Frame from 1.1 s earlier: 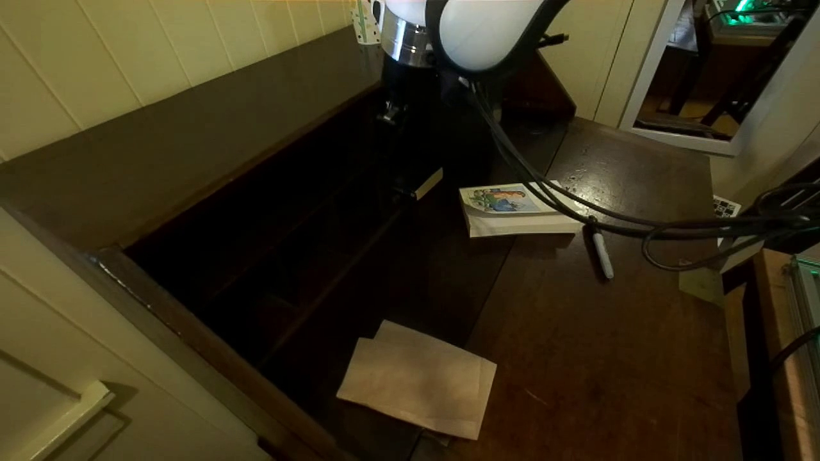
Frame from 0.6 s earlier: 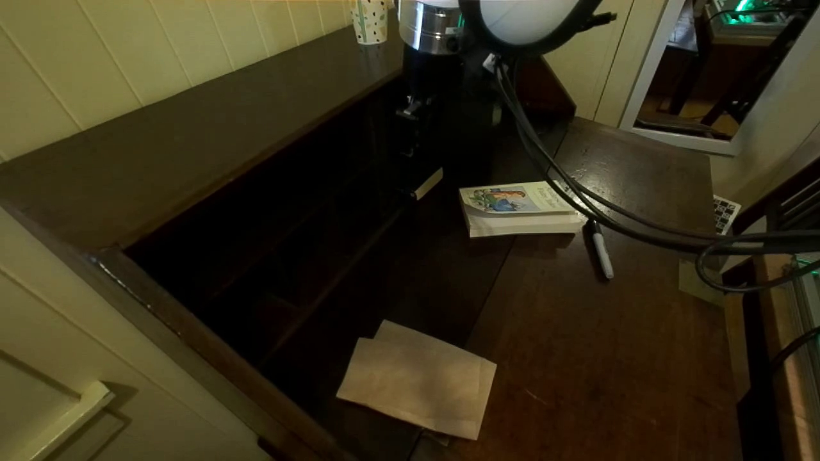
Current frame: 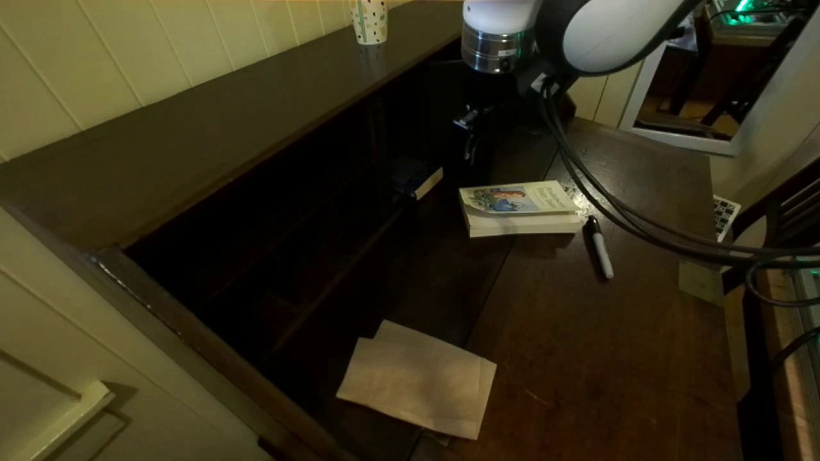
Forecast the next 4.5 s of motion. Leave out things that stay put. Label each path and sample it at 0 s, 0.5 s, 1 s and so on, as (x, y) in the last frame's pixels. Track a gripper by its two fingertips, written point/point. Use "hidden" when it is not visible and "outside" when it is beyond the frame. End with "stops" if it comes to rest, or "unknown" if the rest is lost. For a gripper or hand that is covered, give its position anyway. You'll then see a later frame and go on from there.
small dark blue book: (415, 177) (415, 177) (415, 177) (415, 177) (413, 176) (406, 175) (394, 173) stops
gripper: (496, 130)/(466, 160) (500, 135)/(469, 163) (485, 152)/(470, 165) (460, 166)/(460, 166) (447, 175)/(447, 176) (432, 168)/(432, 168) (420, 168)/(420, 168) (417, 158)/(416, 158) (457, 169)/(457, 169) (501, 138)/(493, 146)

